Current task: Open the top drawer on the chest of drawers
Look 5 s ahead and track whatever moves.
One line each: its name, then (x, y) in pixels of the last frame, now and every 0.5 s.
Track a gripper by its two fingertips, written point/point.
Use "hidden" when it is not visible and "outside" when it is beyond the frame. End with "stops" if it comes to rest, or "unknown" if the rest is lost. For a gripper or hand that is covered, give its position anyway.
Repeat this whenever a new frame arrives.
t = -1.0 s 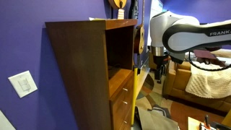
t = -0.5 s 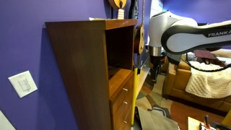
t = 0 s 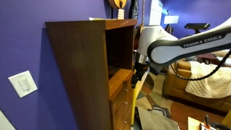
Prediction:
gripper: (140, 80)/(134, 87) (135, 83)/(131, 91) (132, 87)/(130, 92) (130, 87)/(128, 93) (129, 90)/(128, 91) (131, 92)/(131, 92) (135, 94)/(134, 96) (134, 88)/(131, 95) (133, 88)/(129, 94) (131, 87)/(128, 92) (130, 89)/(128, 92)

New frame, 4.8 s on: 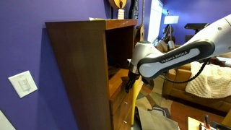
wooden drawer with metal knob: (120, 93) (120, 93) (120, 93) (121, 93) (123, 94) (126, 95) (129, 95) stops
gripper: (131, 87)/(128, 92) (128, 91)/(128, 92) (128, 91)/(128, 92) (129, 91)/(129, 92) (132, 92)/(131, 93) (135, 93)/(135, 94) (140, 94)/(140, 96) (147, 101)/(145, 107) (152, 95)/(149, 104) (159, 86)/(155, 94) (163, 74)/(157, 80)

